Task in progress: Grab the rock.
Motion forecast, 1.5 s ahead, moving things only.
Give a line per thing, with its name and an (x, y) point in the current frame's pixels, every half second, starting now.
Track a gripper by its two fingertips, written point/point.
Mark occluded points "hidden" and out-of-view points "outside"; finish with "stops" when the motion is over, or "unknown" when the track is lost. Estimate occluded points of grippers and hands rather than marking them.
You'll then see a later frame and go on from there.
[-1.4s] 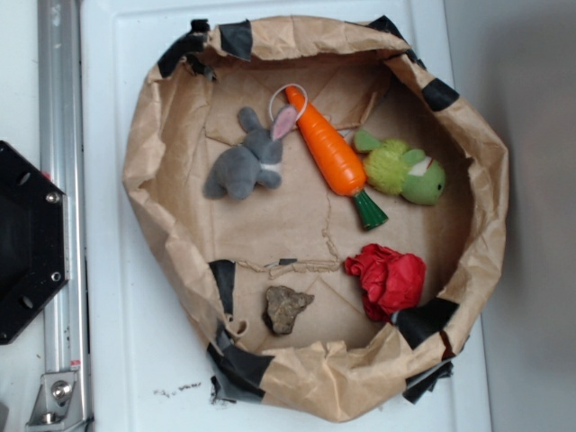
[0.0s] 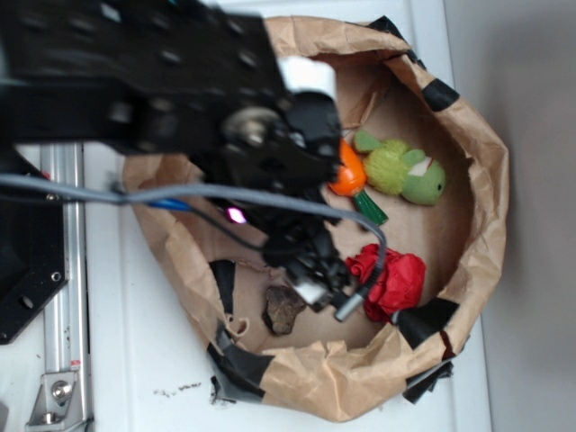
robot's right gripper: (227, 201)/(293, 274) (279, 296)/(329, 362) (277, 322)/(309, 382) (314, 243)/(333, 329)

